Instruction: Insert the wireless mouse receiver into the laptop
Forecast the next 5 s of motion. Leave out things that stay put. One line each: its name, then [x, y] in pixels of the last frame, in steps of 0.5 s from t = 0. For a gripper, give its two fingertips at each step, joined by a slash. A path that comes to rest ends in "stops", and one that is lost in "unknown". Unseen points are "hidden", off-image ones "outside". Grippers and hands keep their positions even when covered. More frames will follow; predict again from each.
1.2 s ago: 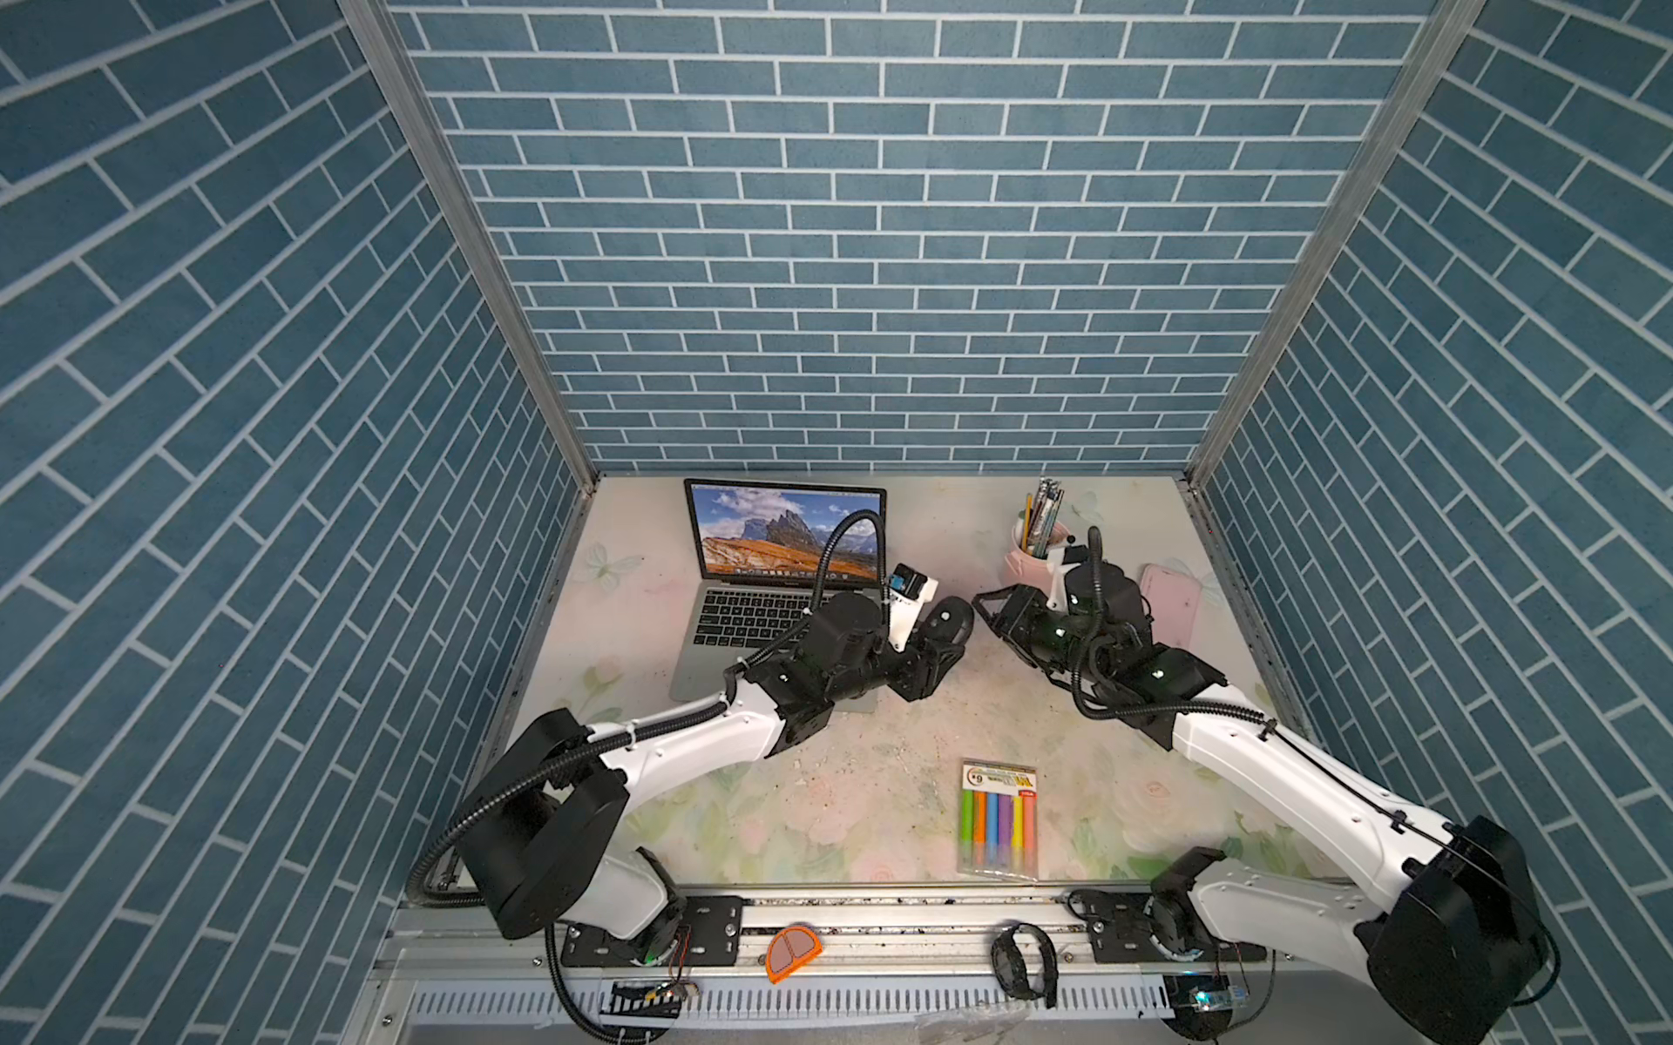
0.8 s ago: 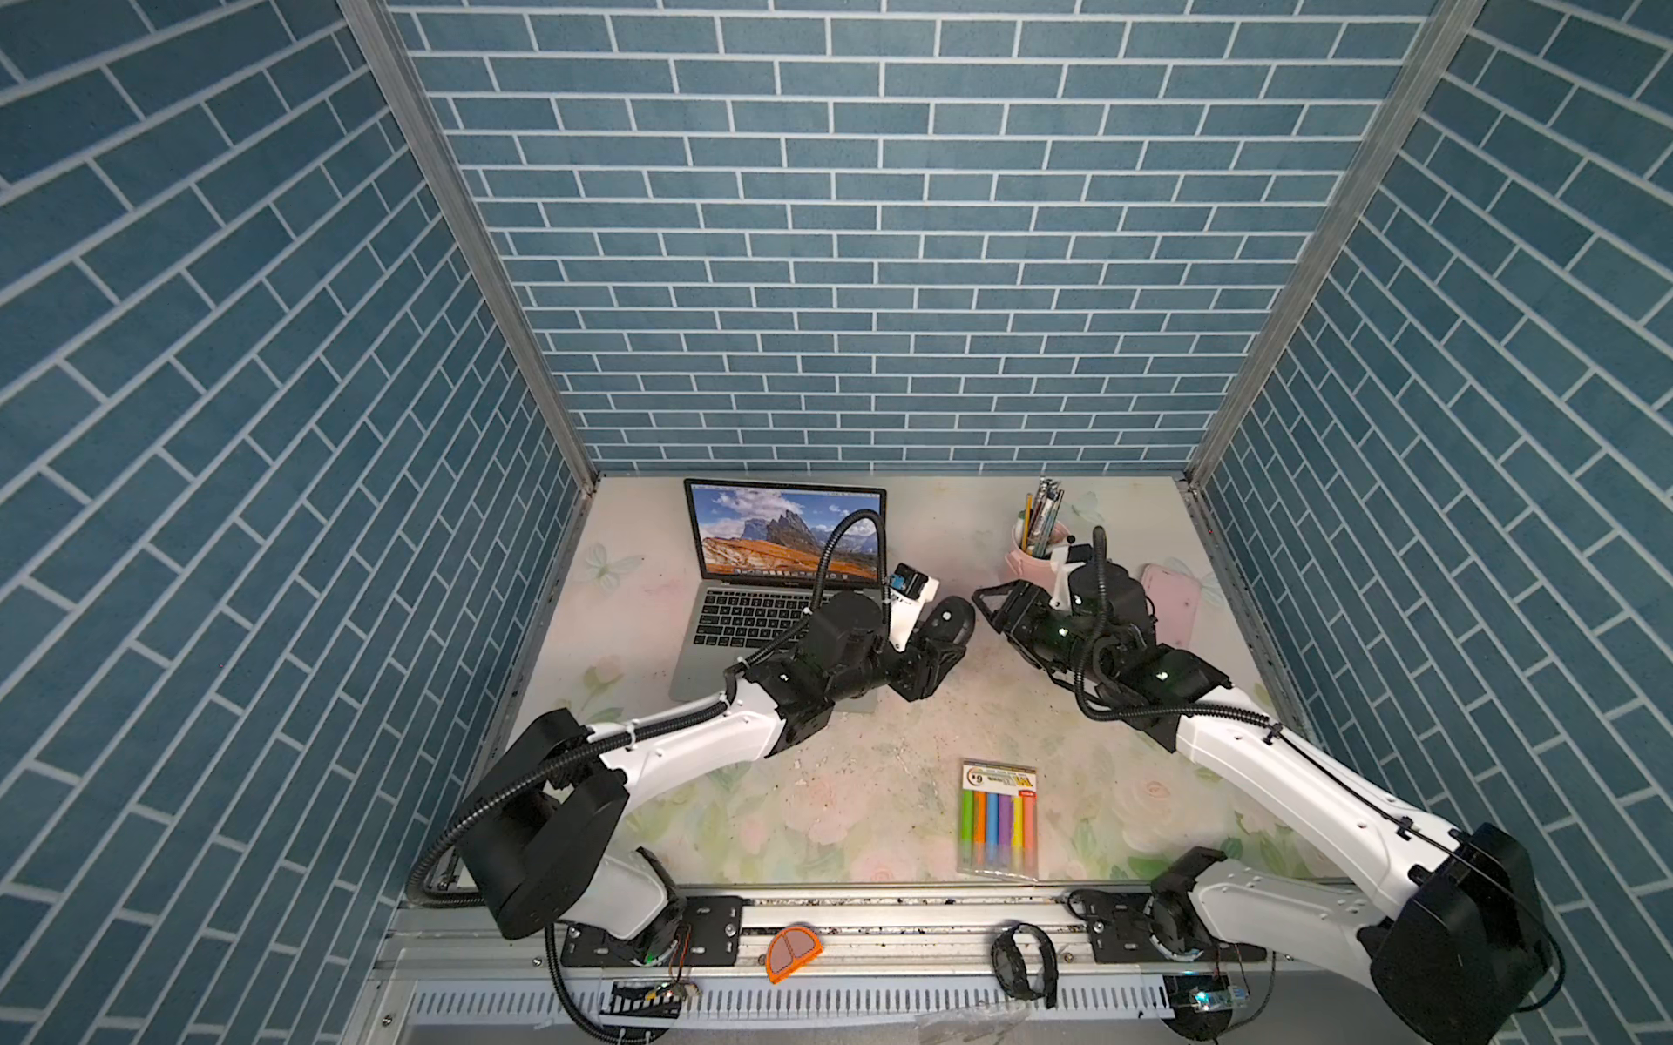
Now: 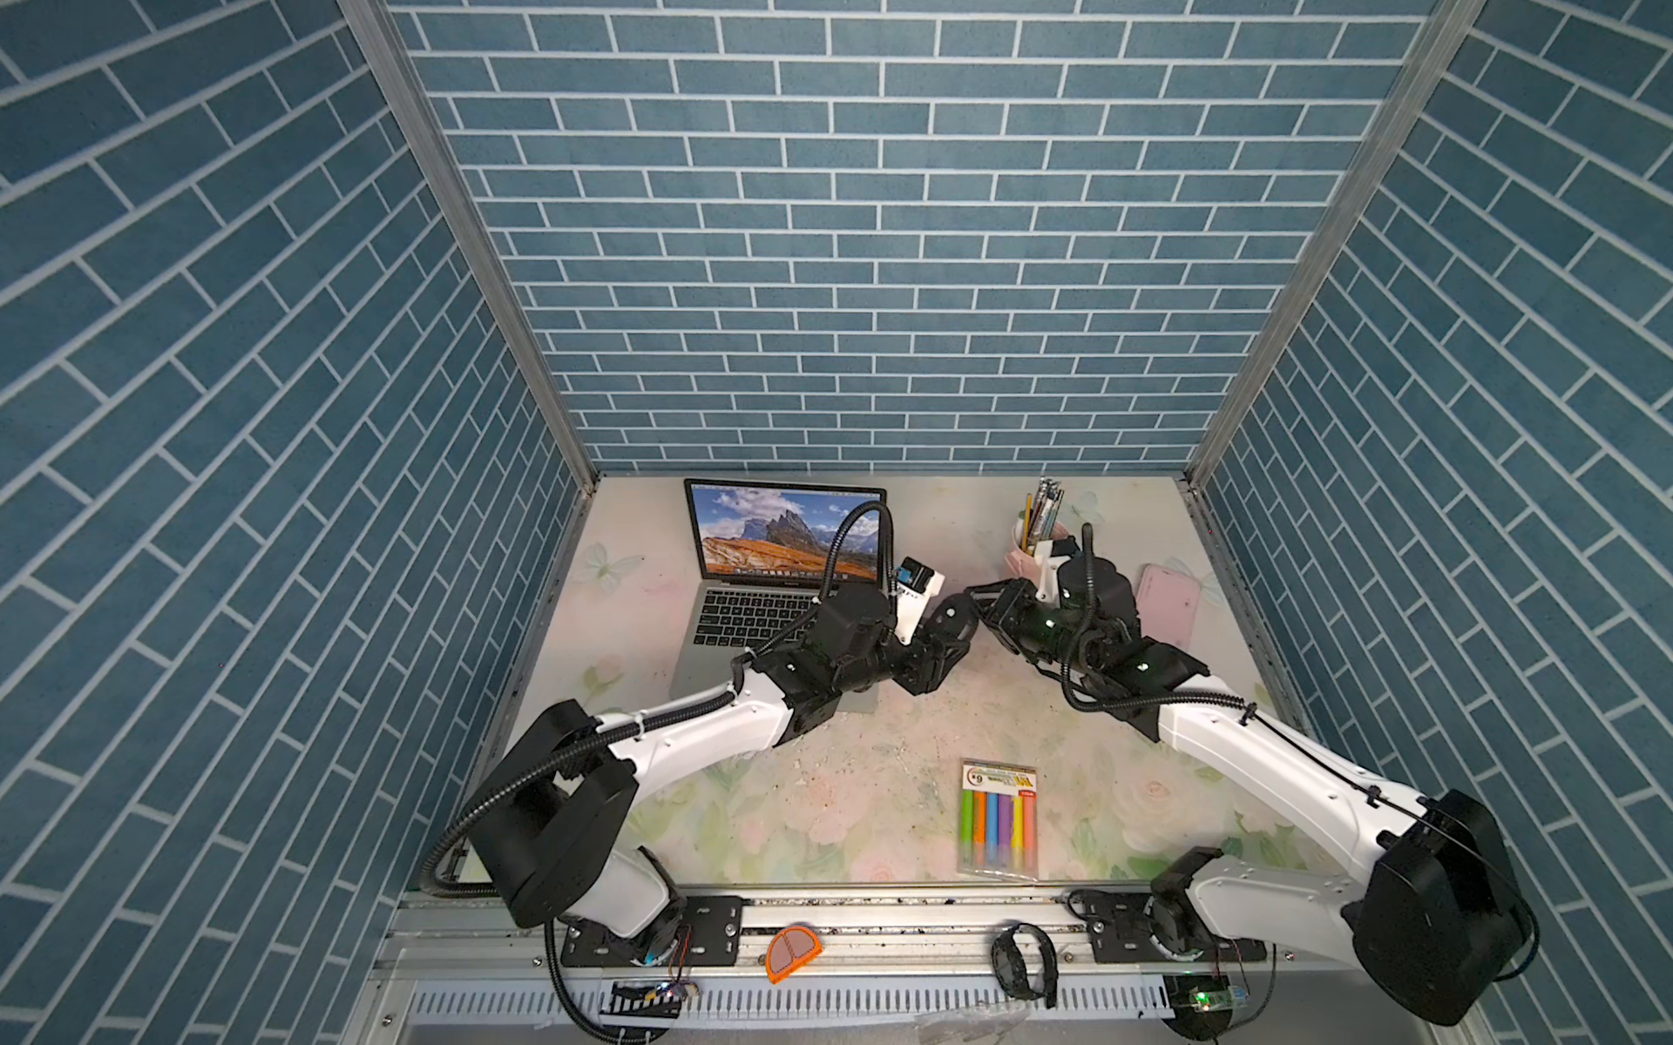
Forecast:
black wireless mouse: [949, 627] [946, 635] [947, 634] [957, 620] [957, 617] [958, 620] [961, 621] [961, 623] [959, 629] [976, 628] [1036, 661]
robot's left gripper: [937, 626]/[967, 646] [936, 632]/[966, 651] [933, 635]/[963, 654] [949, 609]/[978, 631] [946, 613]/[975, 634] [944, 615]/[974, 636] [944, 619]/[973, 640] [954, 616]/[982, 638] [950, 624]/[978, 645] [905, 614]/[956, 654] [817, 647]/[877, 682]
robot's right gripper: [964, 593]/[973, 604] [967, 601]/[972, 608] [958, 606]/[969, 618] [962, 601]/[984, 627] [979, 583]/[995, 609] [974, 583]/[979, 595] [963, 593]/[974, 612] [971, 602]/[986, 625] [968, 613]/[977, 625] [978, 609]/[994, 617] [1029, 647]/[1050, 649]

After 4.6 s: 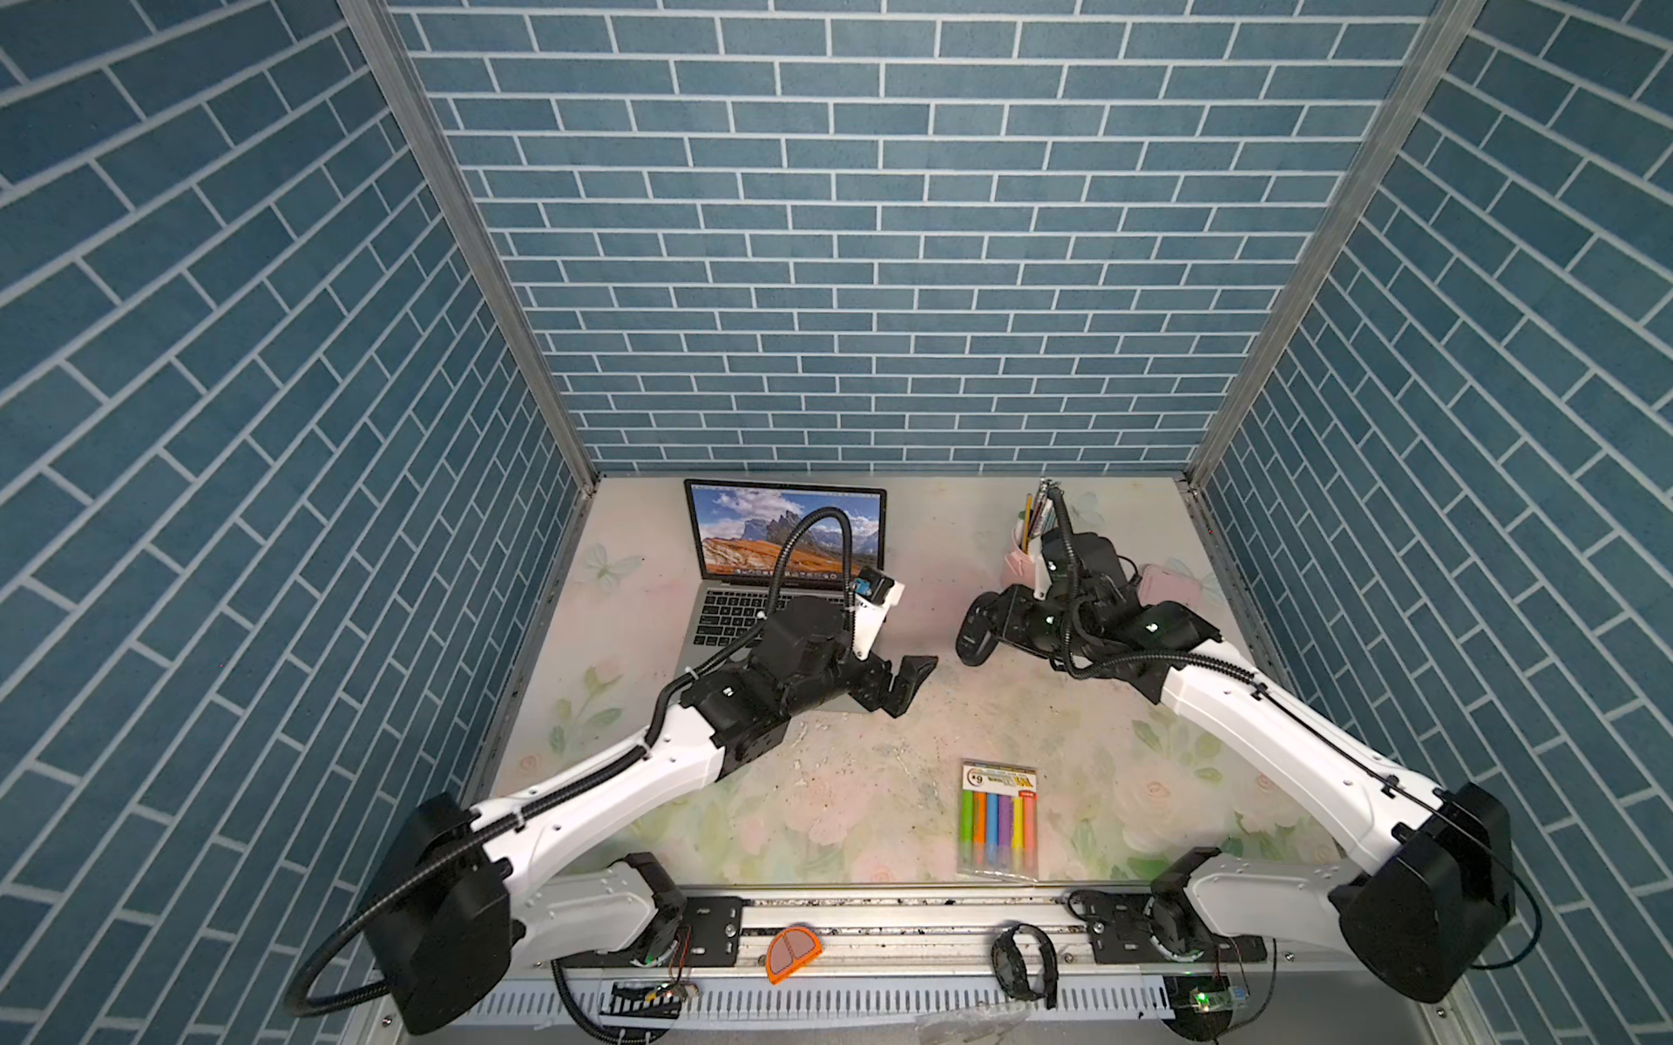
black wireless mouse: [980, 627] [1050, 670] [1091, 692] stops
robot's left gripper: [881, 621]/[935, 660] [813, 648]/[874, 683] [800, 660]/[859, 698] [783, 662]/[844, 699] [780, 664]/[841, 701] [755, 634]/[820, 664] [689, 611]/[755, 615] [660, 622]/[725, 621] stops
robot's right gripper: [982, 613]/[999, 619] [1043, 656]/[1065, 657] [1084, 676]/[1105, 674] [1075, 673]/[1098, 669] [1048, 675]/[1083, 671] [1076, 625]/[1121, 624] [1136, 640]/[1211, 643] [1167, 631]/[1235, 655] [1129, 630]/[1193, 646] [1133, 611]/[1197, 627] [1130, 611]/[1195, 627]

